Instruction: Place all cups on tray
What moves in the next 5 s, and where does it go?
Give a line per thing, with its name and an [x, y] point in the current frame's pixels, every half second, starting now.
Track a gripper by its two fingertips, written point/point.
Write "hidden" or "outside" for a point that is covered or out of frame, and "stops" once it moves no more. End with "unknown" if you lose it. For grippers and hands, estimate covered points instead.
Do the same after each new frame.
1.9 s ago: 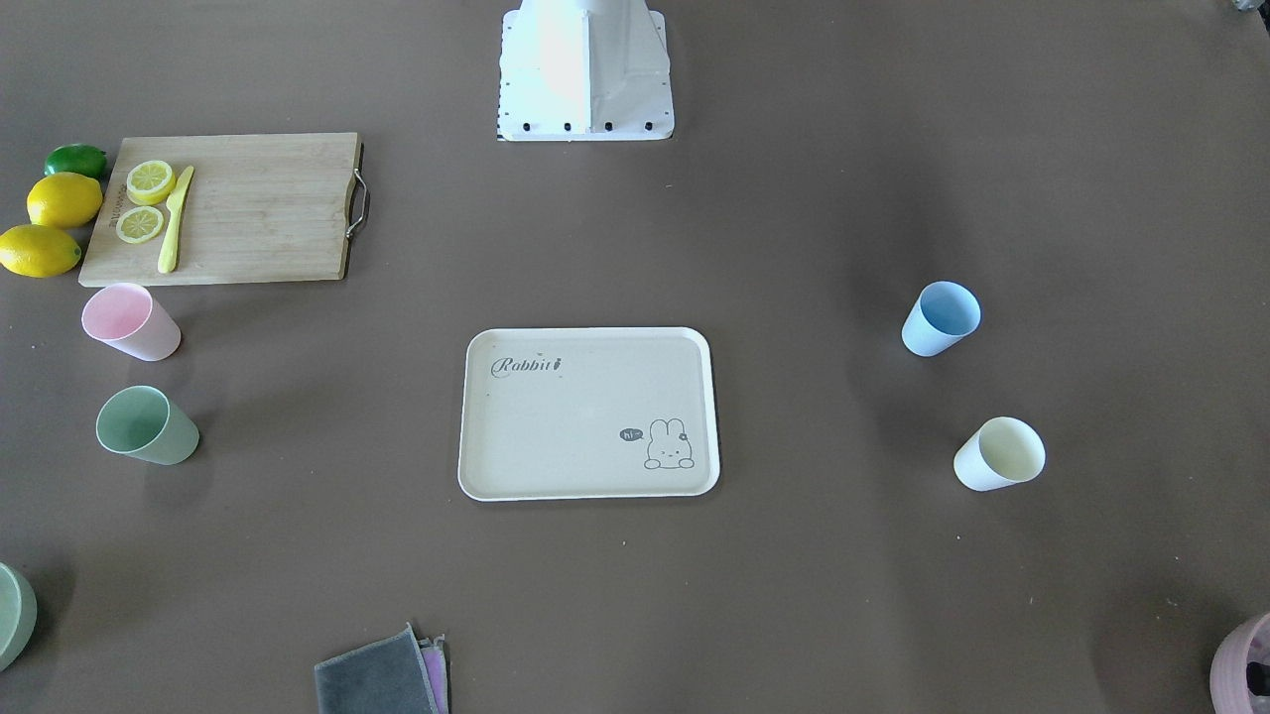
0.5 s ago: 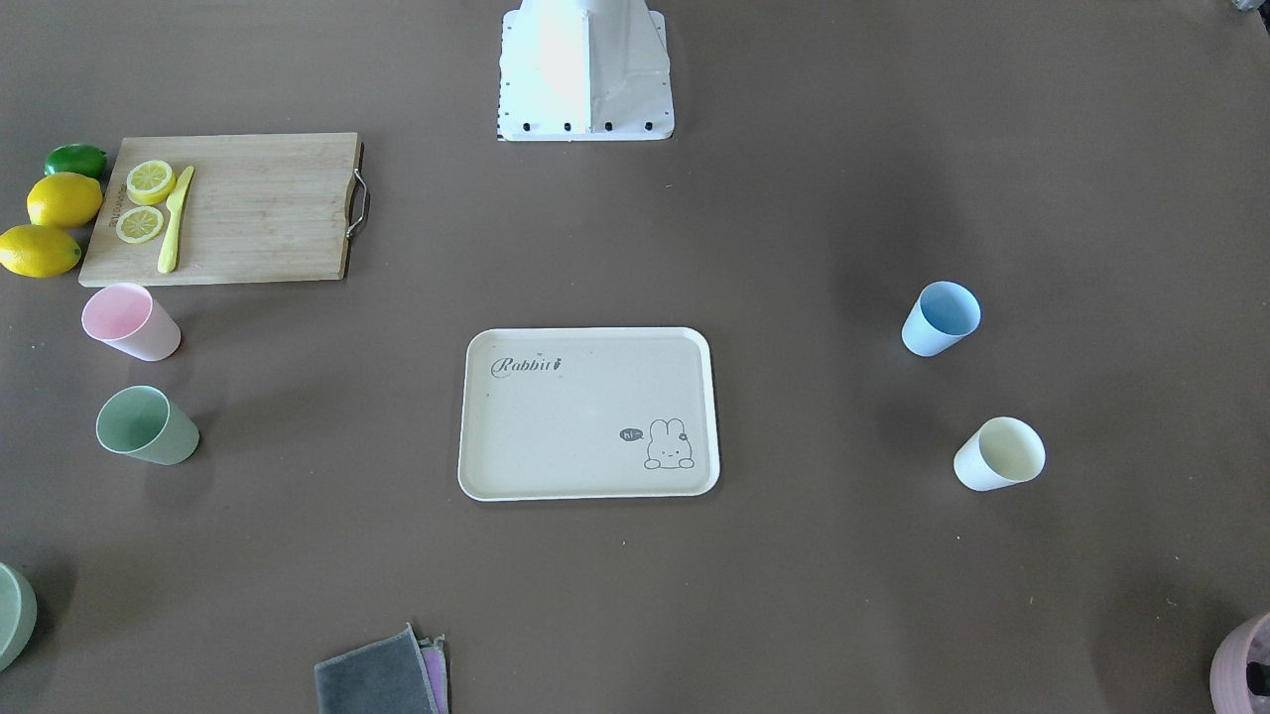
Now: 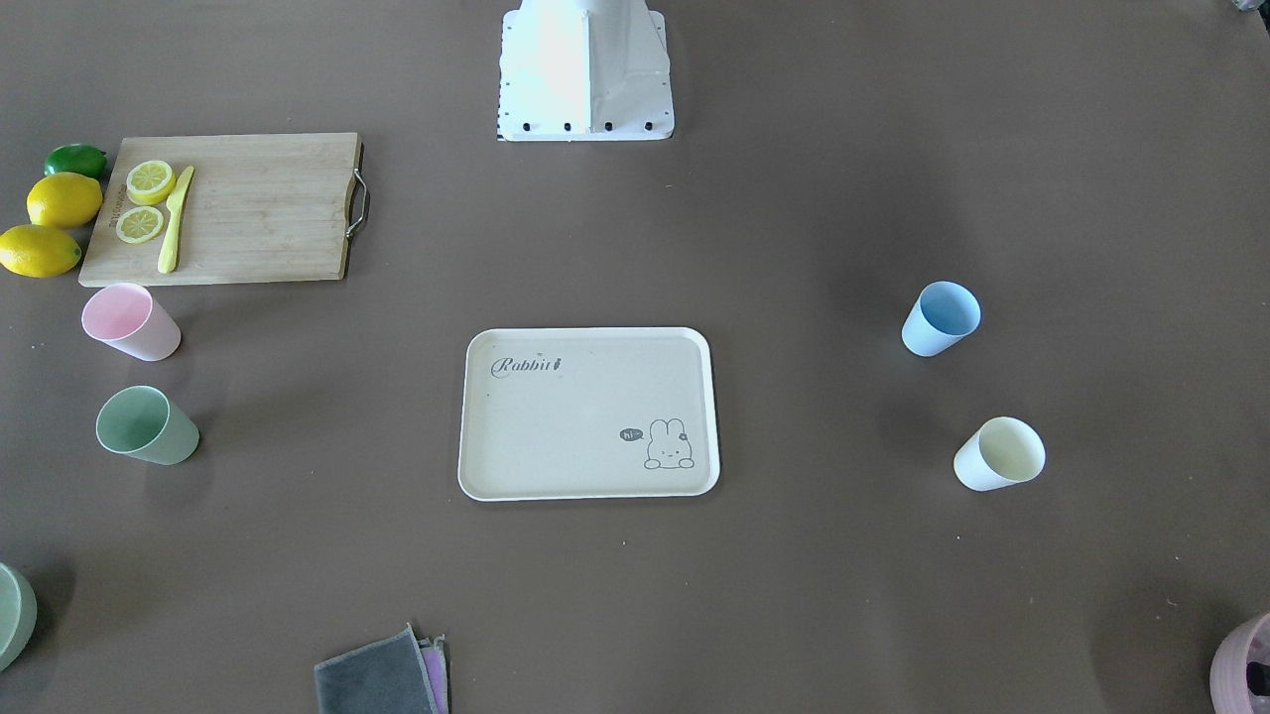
cream cup: [1000, 454] [1000, 454] [1000, 454] [1000, 454] [1000, 454] [996, 453] [991, 453] [945, 451] [844, 449] [743, 447] [683, 447]
robot's left gripper: outside outside outside outside [1214, 445]/[1139, 428] [1107, 467]/[1039, 452] [1039, 461]/[995, 449] [1003, 461]/[999, 459] [898, 465]/[896, 465] [735, 448]/[733, 448] [716, 446]/[702, 444]

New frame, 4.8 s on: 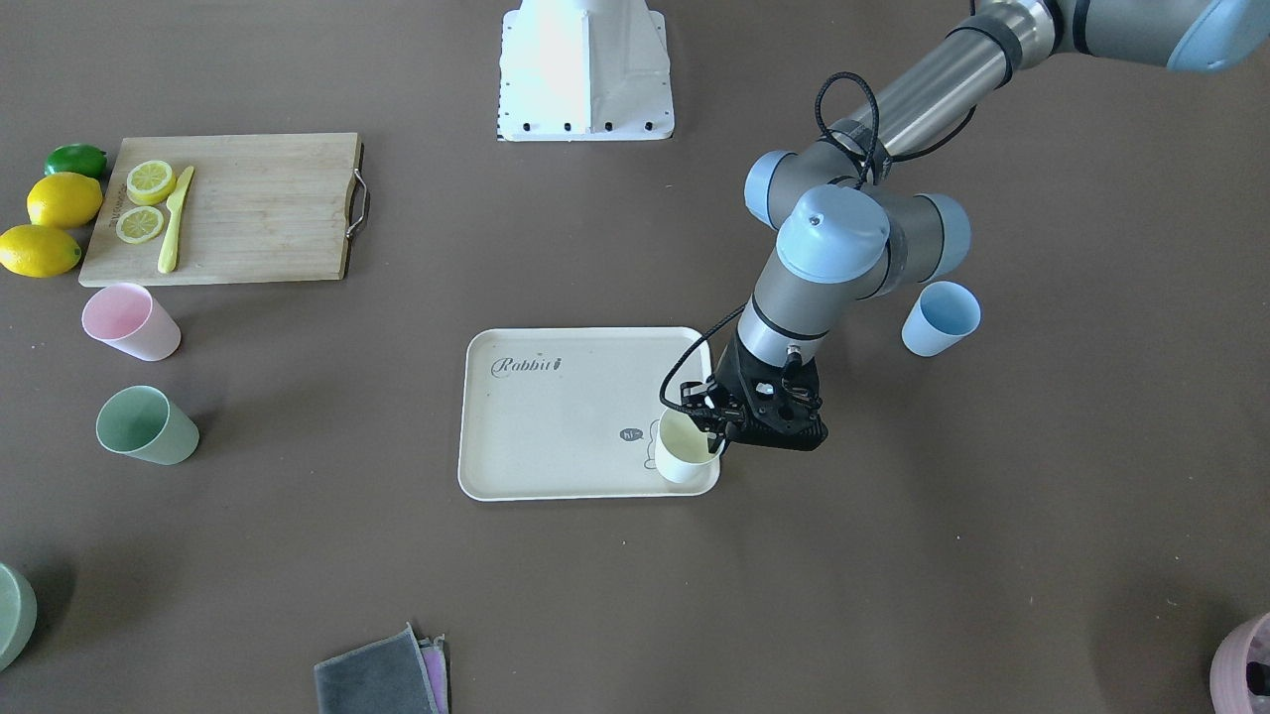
blue cup: [941, 319] [941, 319] [941, 319] [941, 319] [941, 319] [941, 319] [942, 318] [932, 316] [859, 307] [786, 299] [716, 296]
robot's left gripper: [717, 447]/[714, 447] [718, 441]/[684, 436] [789, 414]/[711, 402] [961, 368]/[882, 349] [1044, 345]/[971, 324] [1048, 333]/[979, 311] [1032, 334]/[966, 312] [981, 328]/[963, 321] [925, 324]/[923, 323] [797, 304]/[796, 304] [711, 304]/[709, 304]
robot's right gripper: outside outside outside [52, 357]/outside stops

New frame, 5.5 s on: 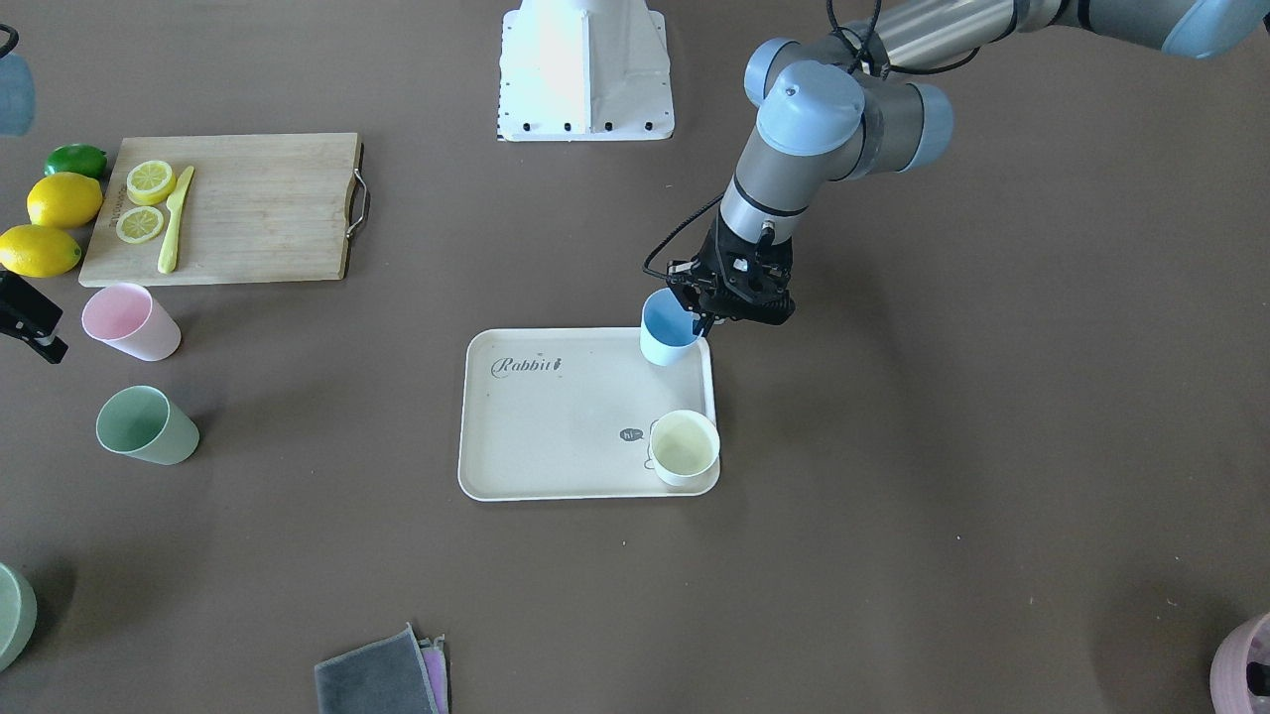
green cup: [147, 424] [147, 424] [147, 424] [147, 424] [147, 424] [147, 424] [164, 425] [233, 430] [307, 432] [391, 432] [474, 432]
robot's left gripper: [701, 330]/[699, 329] [698, 334]/[697, 333] [708, 339]/[692, 336] [758, 356]/[696, 343] [918, 388]/[838, 366] [964, 398]/[883, 373] [966, 399]/[885, 375] stops
robot's right gripper: [58, 356]/outside [58, 356]/outside [58, 356]/outside [71, 365]/outside [118, 406]/[34, 411] [131, 418]/[74, 421] [120, 418]/[108, 419] [150, 424]/[146, 424] [304, 417]/[301, 417] [441, 419]/[438, 419] [476, 415]/[460, 412]

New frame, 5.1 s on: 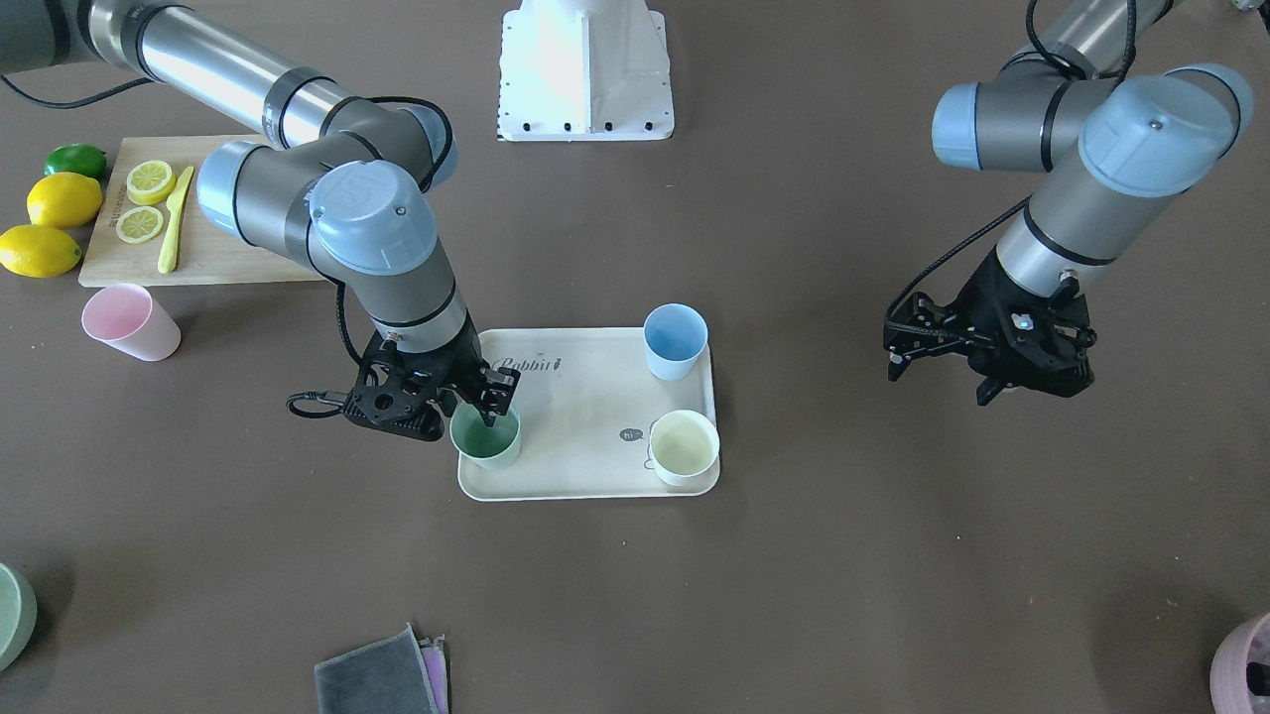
pink cup: [131, 321] [131, 321] [131, 321] [131, 321] [130, 323] [129, 327] [127, 331] [287, 326] [446, 322] [476, 329] [506, 336]
robot's right gripper: [483, 415]/[456, 410] [413, 396]/[334, 386] [201, 320]/[115, 324] [117, 300]/[33, 312] [101, 316]/[23, 331] [83, 328]/[65, 331] [110, 326]/[108, 326] [249, 324]/[247, 325] [443, 311]/[441, 310] [494, 320]/[492, 320] [508, 323]/[485, 320]

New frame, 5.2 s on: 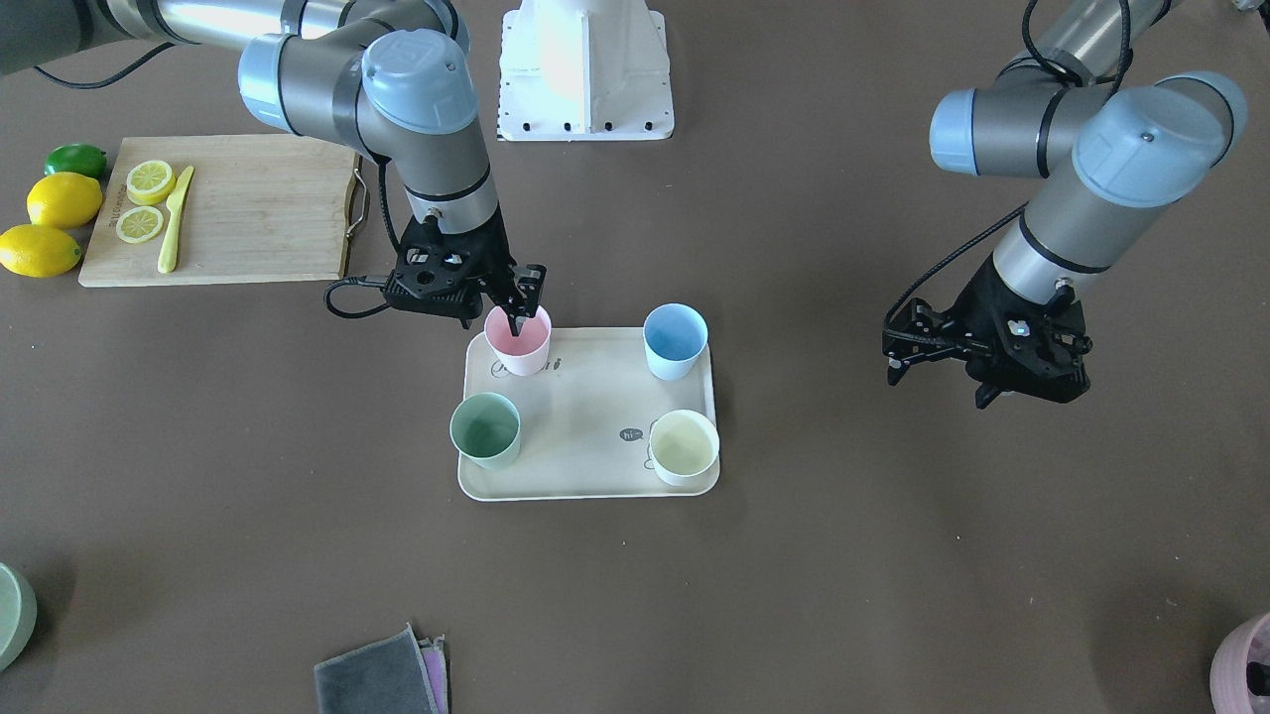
robot's left gripper: [975, 402]/[894, 379] [1072, 409]/[985, 387] outside/[1233, 342] outside outside outside outside stops
robot's right gripper: [511, 330]/[466, 324] [373, 371]/[287, 364] [27, 368]/outside outside outside outside outside outside stops

